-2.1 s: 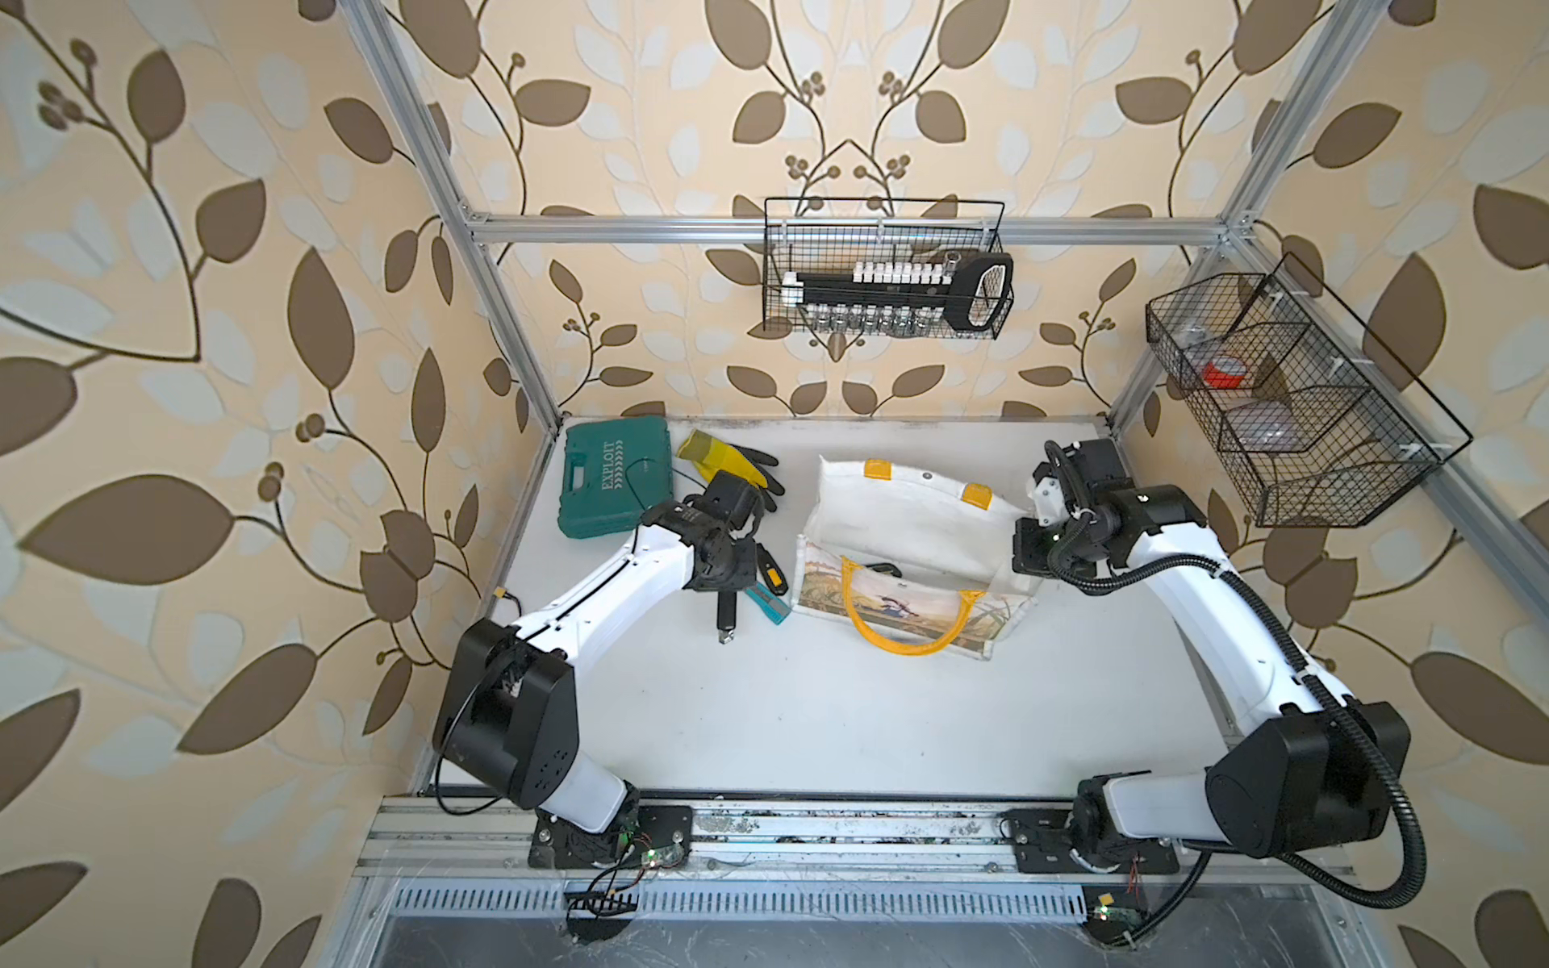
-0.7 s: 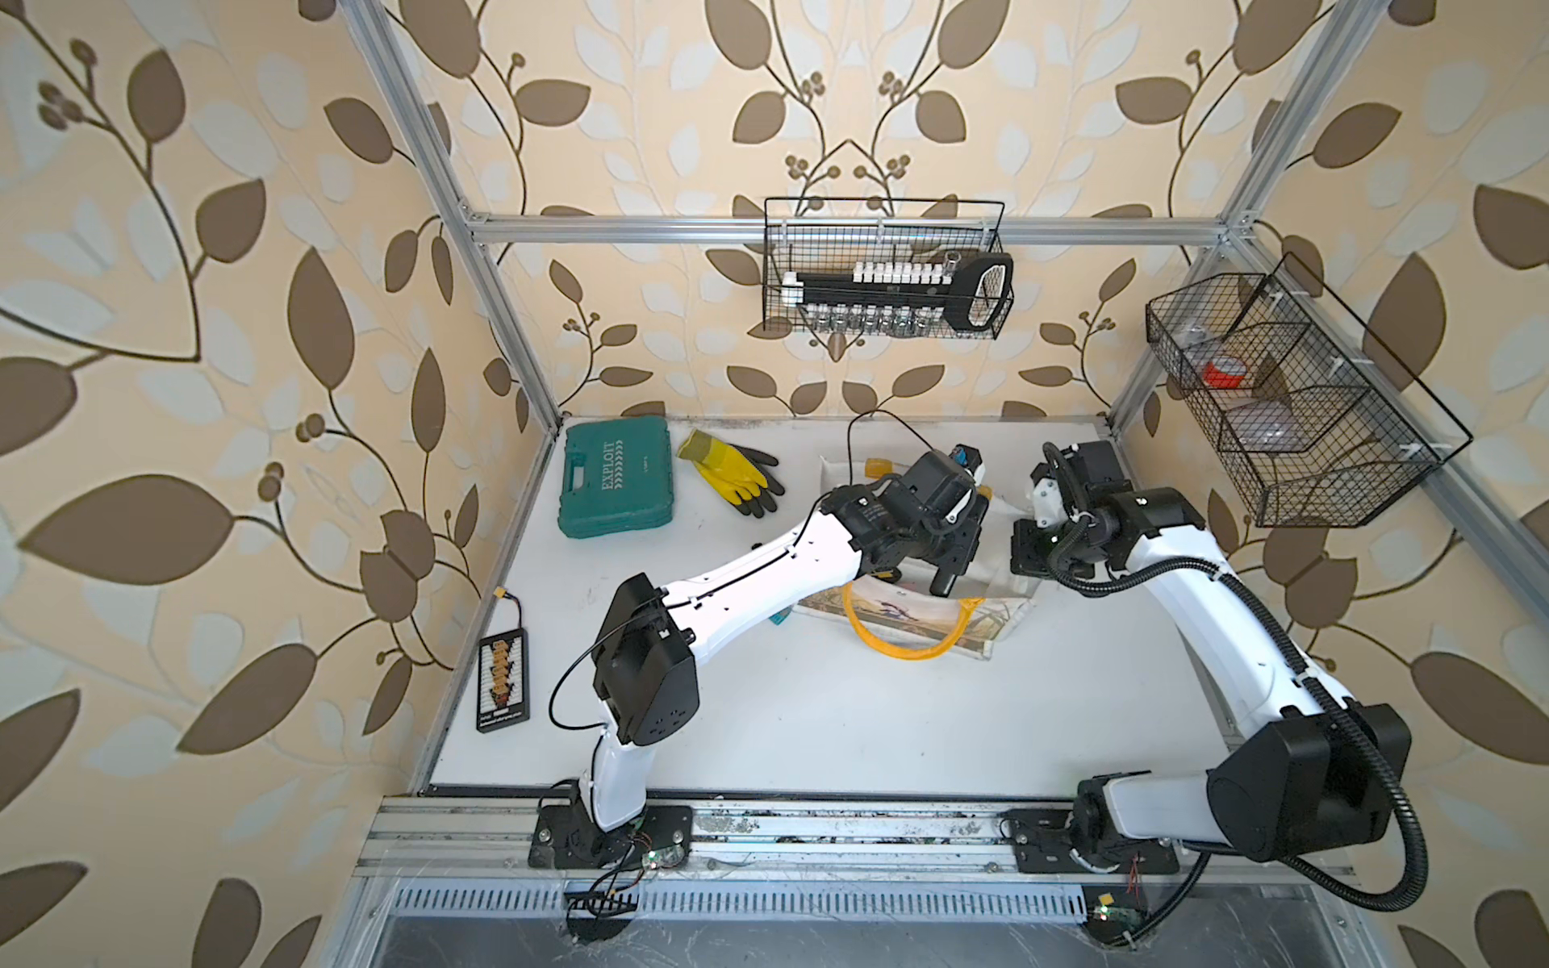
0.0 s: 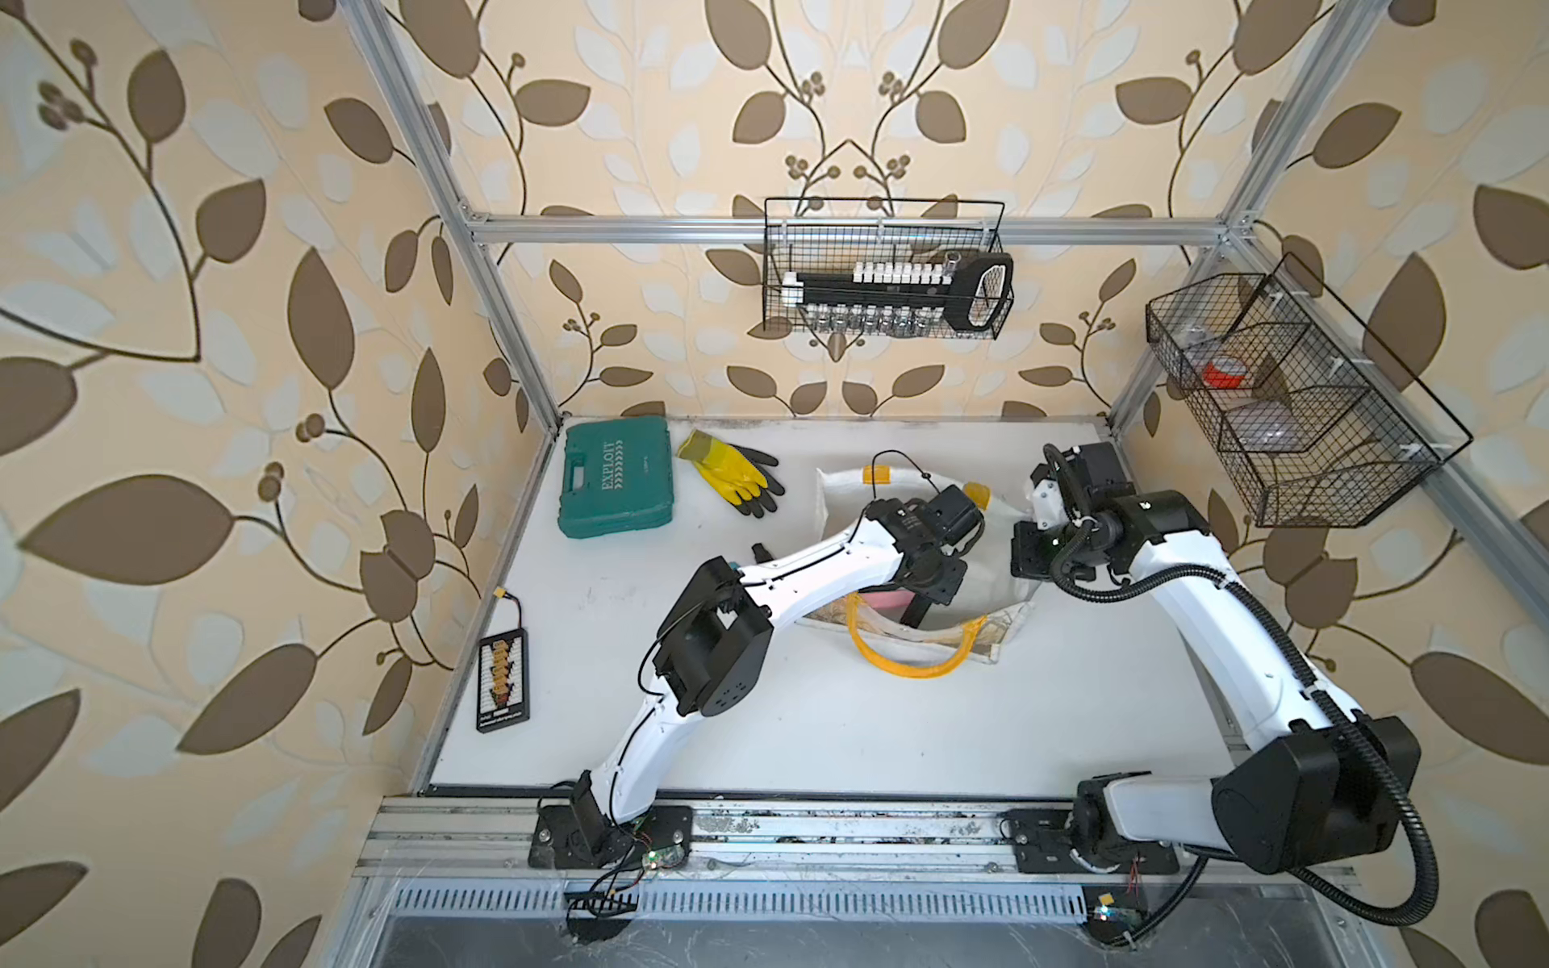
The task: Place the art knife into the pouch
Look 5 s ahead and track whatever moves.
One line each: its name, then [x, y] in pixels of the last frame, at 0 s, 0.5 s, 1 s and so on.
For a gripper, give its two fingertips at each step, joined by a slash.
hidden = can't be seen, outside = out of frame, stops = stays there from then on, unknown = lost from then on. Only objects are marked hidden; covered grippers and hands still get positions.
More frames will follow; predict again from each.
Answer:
robot's left gripper: [927, 580]/[942, 587] [868, 576]/[883, 584] [850, 564]/[886, 585] [868, 490]/[917, 509] [699, 502]/[759, 497] [709, 591]/[760, 581] [733, 598]/[783, 596] [727, 596]/[776, 598] [720, 597]/[769, 601] [735, 605]/[768, 606] [734, 606]/[752, 605]

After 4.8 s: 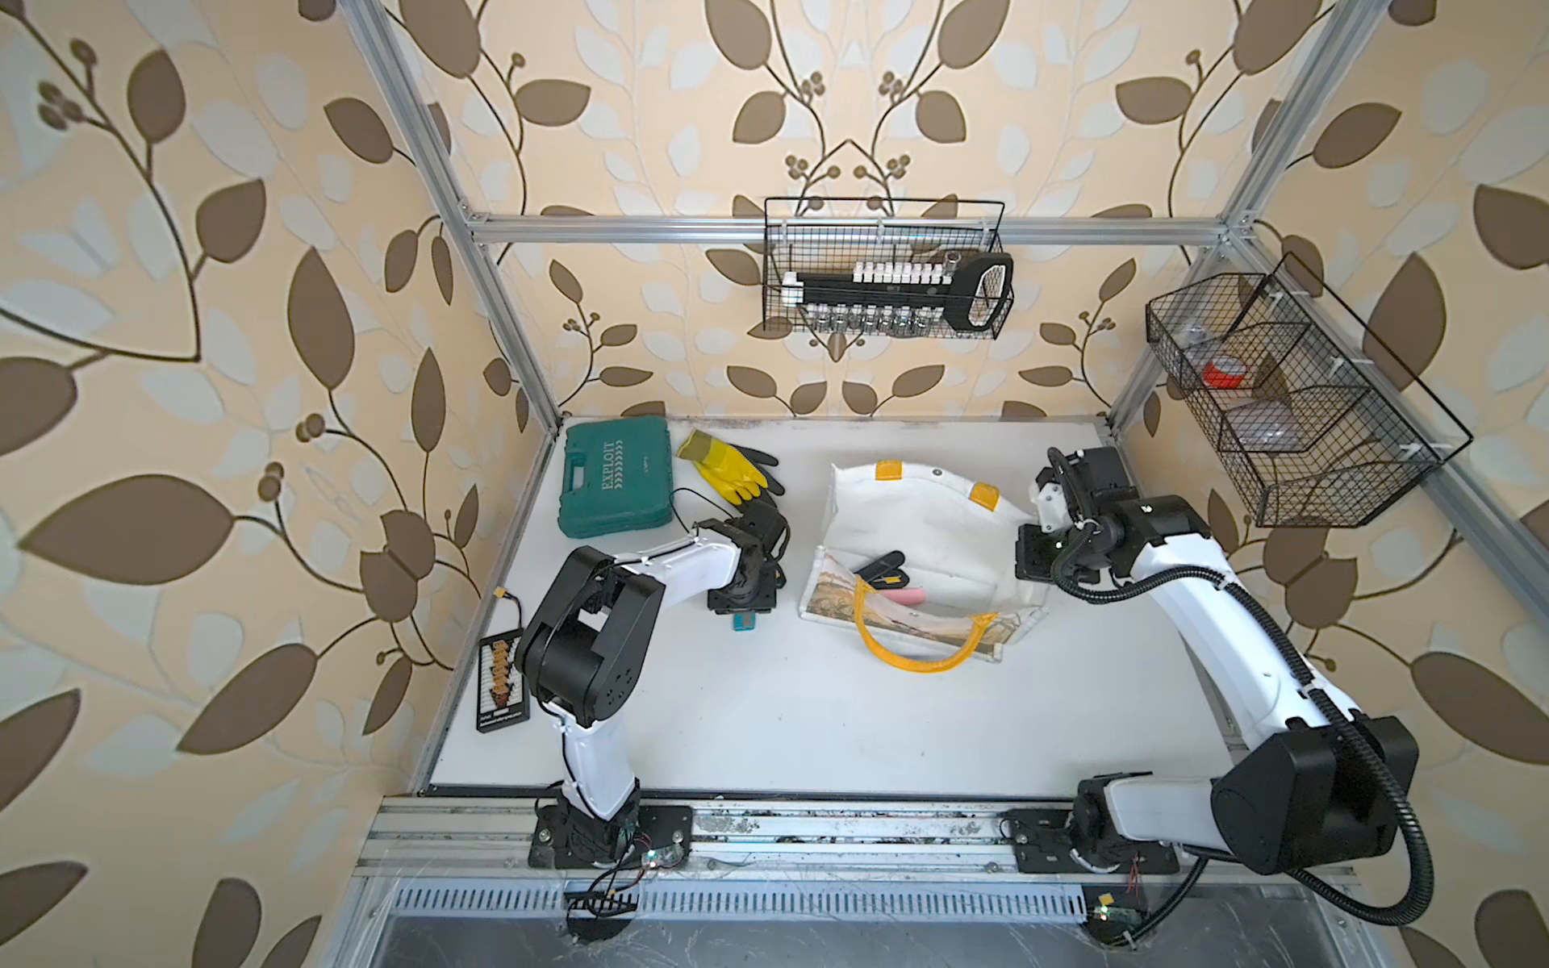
teal art knife: [743, 595] [743, 595] [738, 566] hidden [961, 535] hidden [927, 598] stops
robot's left gripper: [733, 606]/[758, 605] [734, 606]/[751, 605] [732, 573]/[750, 573] [868, 486]/[889, 491] [935, 556]/[953, 563] [914, 604]/[931, 611] [884, 598]/[920, 614] [892, 532]/[941, 551] [729, 482]/[786, 474] [718, 575]/[765, 560] [750, 576]/[796, 565]

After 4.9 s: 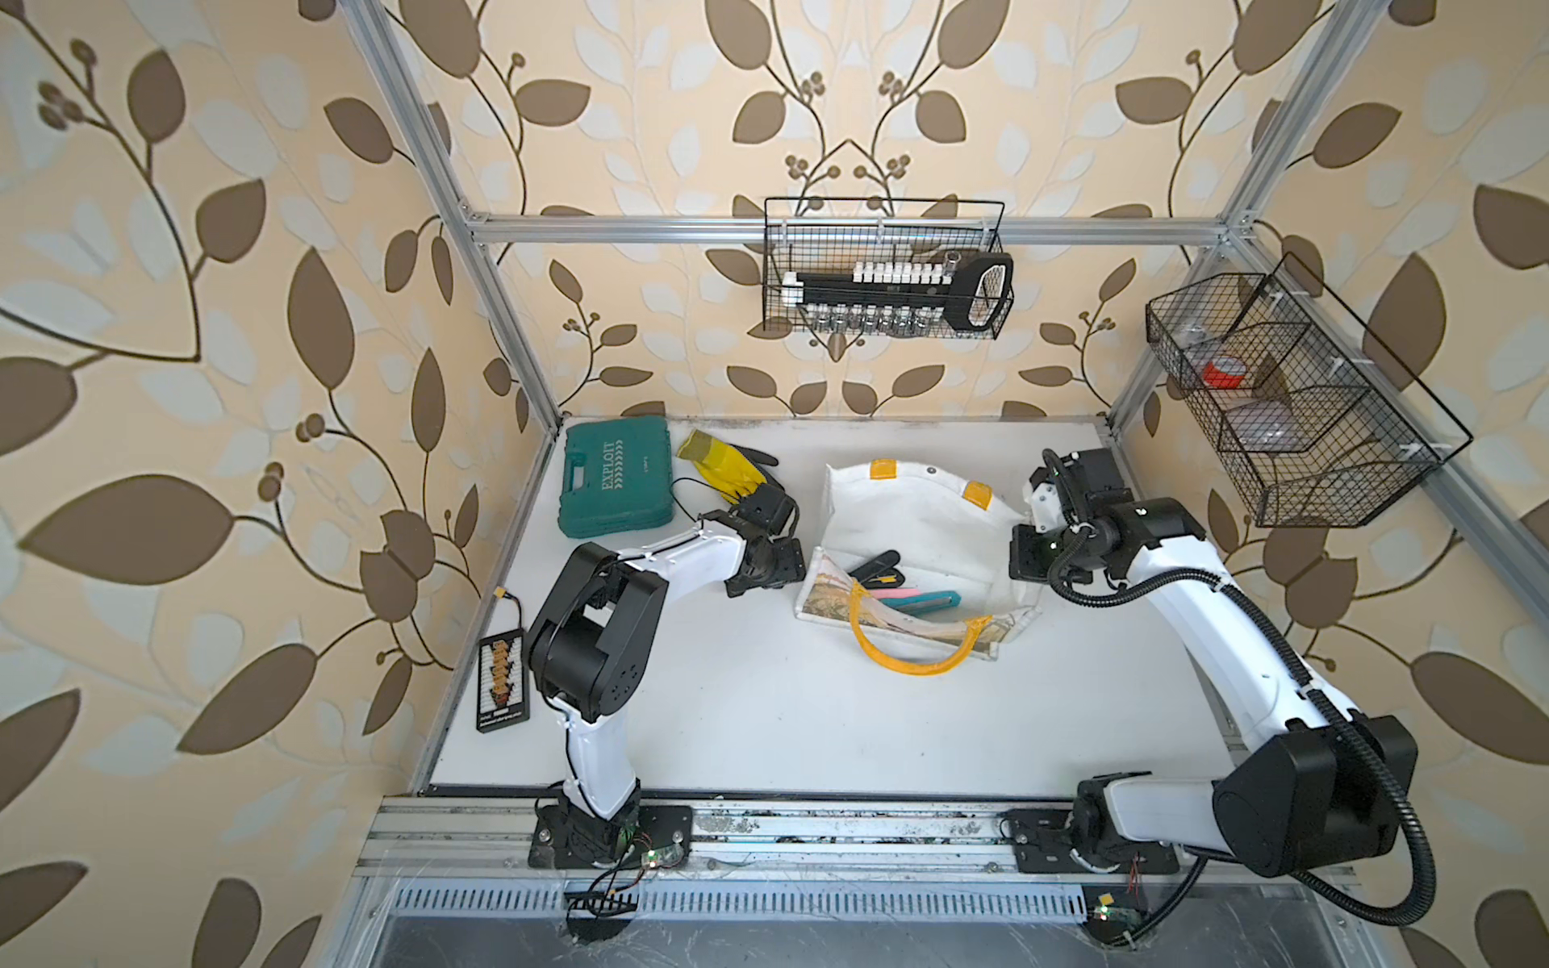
white pouch with yellow handles: [917, 564] [917, 564] [917, 564] [917, 564] [917, 564] [903, 561] [884, 558] stops
black and yellow art knife: hidden [767, 564] [763, 566] [759, 566] hidden [861, 472] [912, 506] hidden hidden hidden [944, 588]
robot's left gripper: [748, 581]/[794, 570] [740, 575]/[780, 569] [748, 575]/[771, 572] [745, 581]/[763, 579] [748, 512]/[769, 511] [854, 489]/[876, 490] [901, 529]/[921, 529] [926, 579]/[946, 581] [927, 601]/[946, 603] [914, 614]/[946, 618] [921, 573]/[975, 584]
robot's right gripper: [1010, 566]/[1012, 566] [1010, 565]/[1011, 566] [1010, 565]/[1011, 565] [1011, 565]/[1012, 565] [1010, 566]/[1012, 566] [998, 565]/[1000, 565] [967, 562]/[968, 562] stops

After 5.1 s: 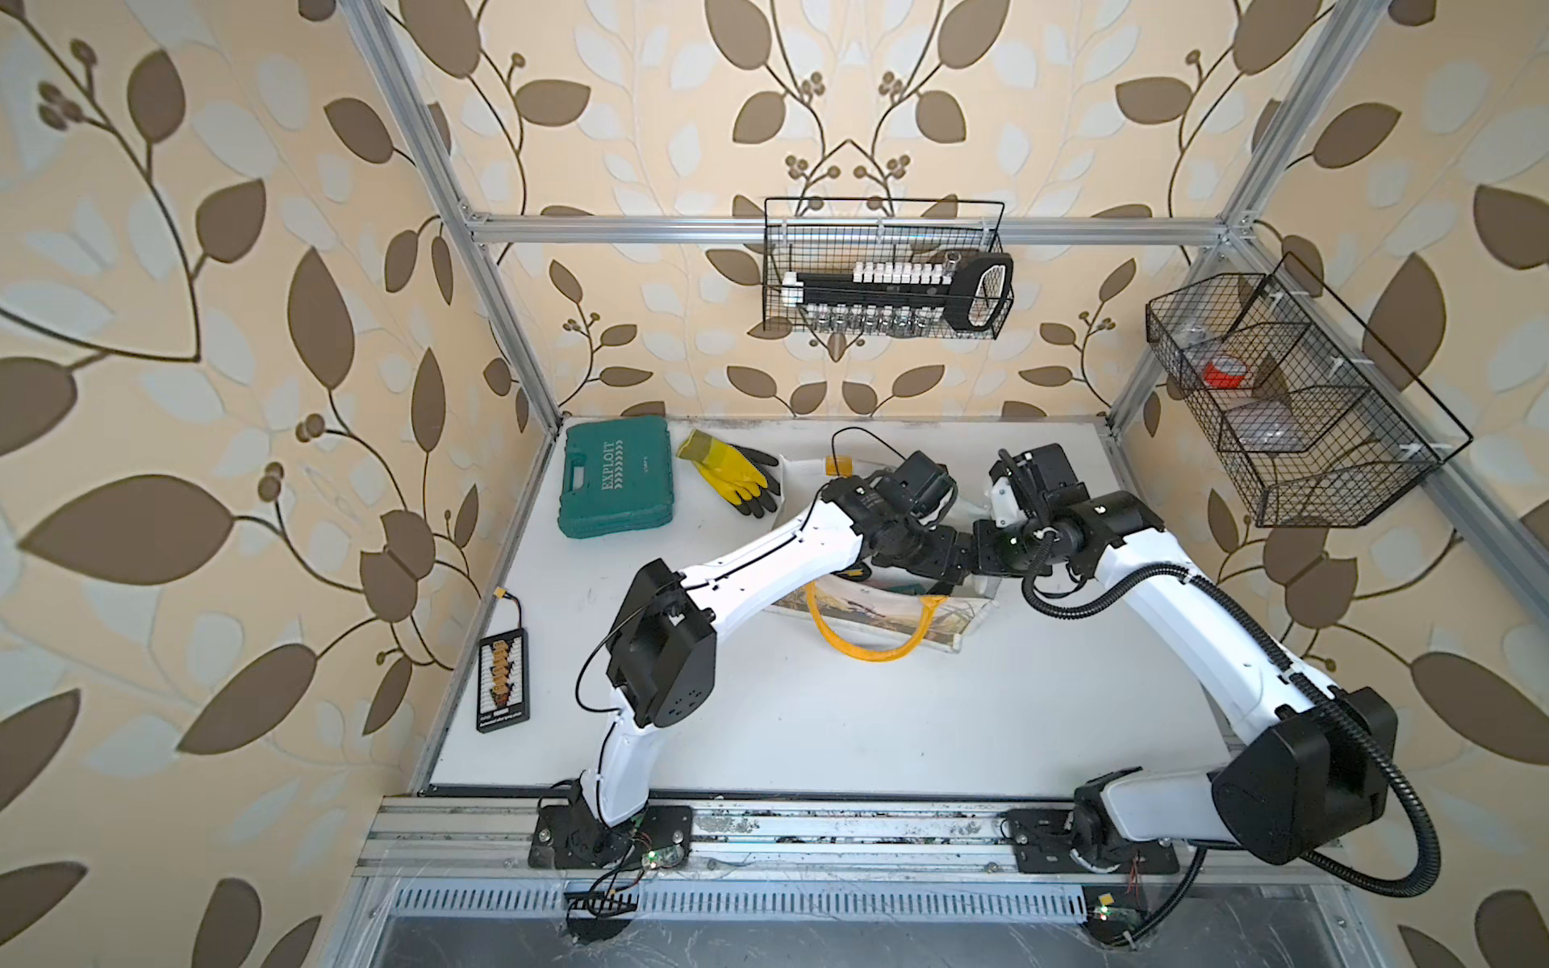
white pouch with yellow handles: [879, 557] [879, 557] [881, 554] [881, 554] [881, 554] [882, 554] [885, 554] [881, 564] [881, 578] [881, 592] [879, 595]
teal art knife: hidden [898, 588] [898, 588] [898, 588] [898, 588] [898, 588] hidden hidden hidden hidden [881, 639]
robot's left gripper: [916, 558]/[971, 570] [853, 502]/[919, 517] [797, 571]/[861, 583] [777, 602]/[839, 607] [795, 612]/[855, 615] [803, 609]/[862, 612] [805, 595]/[865, 598] [786, 578]/[845, 580] [783, 567]/[841, 570] [776, 567]/[834, 569] [771, 565]/[829, 566]
robot's right gripper: [973, 559]/[974, 559] [967, 555]/[981, 555] [958, 524]/[1000, 524] [934, 477]/[973, 470] [908, 480]/[930, 473] [902, 485]/[920, 479] [903, 492]/[904, 491] [894, 524]/[895, 523] [872, 562]/[873, 561] [886, 556]/[887, 556] [878, 566]/[879, 565]

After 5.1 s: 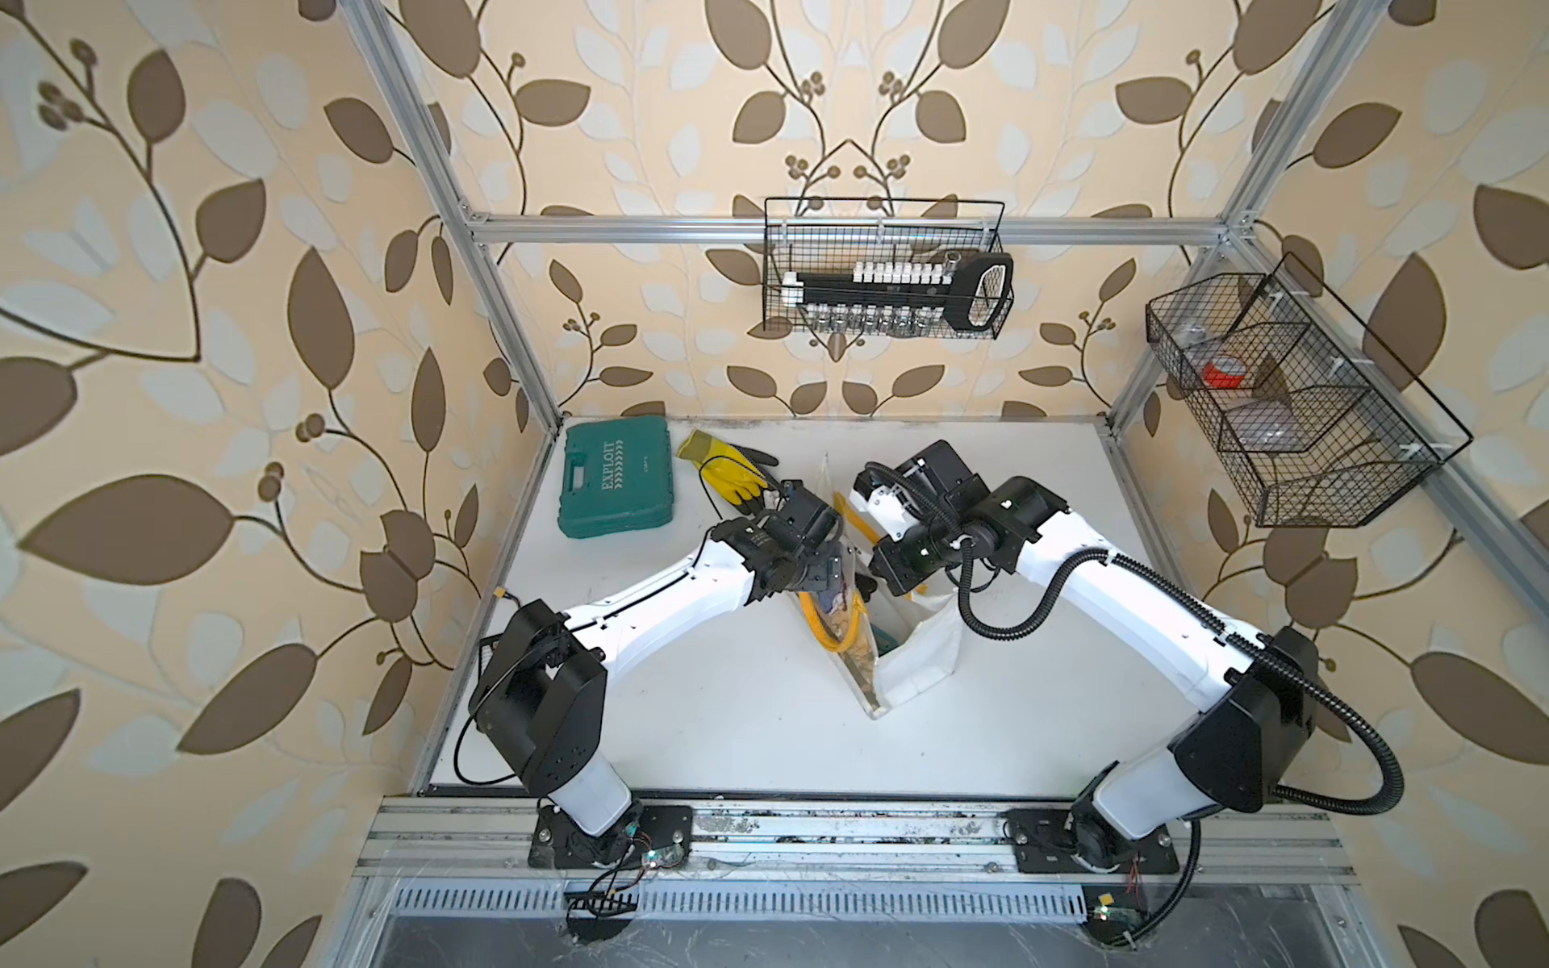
white pouch with yellow handles: [879, 595] [874, 595] [874, 595] [871, 594] [860, 583] [853, 567] stops
robot's left gripper: [771, 565]/[828, 566] [770, 566]/[828, 567] [771, 566]/[828, 567] [771, 566]/[828, 567] [774, 551]/[830, 552] [769, 522]/[825, 523] [722, 506]/[786, 506] [628, 564]/[694, 557] [606, 591]/[668, 582] [617, 570]/[676, 565] [634, 564]/[690, 564]
robot's right gripper: [871, 571]/[872, 570] [861, 576]/[862, 575] [860, 574]/[861, 574] [857, 571]/[858, 571] [846, 556]/[847, 555] [846, 520]/[851, 517] [862, 489]/[902, 468] [1051, 555]/[1107, 569] [1042, 574]/[1098, 590] [1004, 555]/[1064, 559] [994, 551]/[1051, 548]

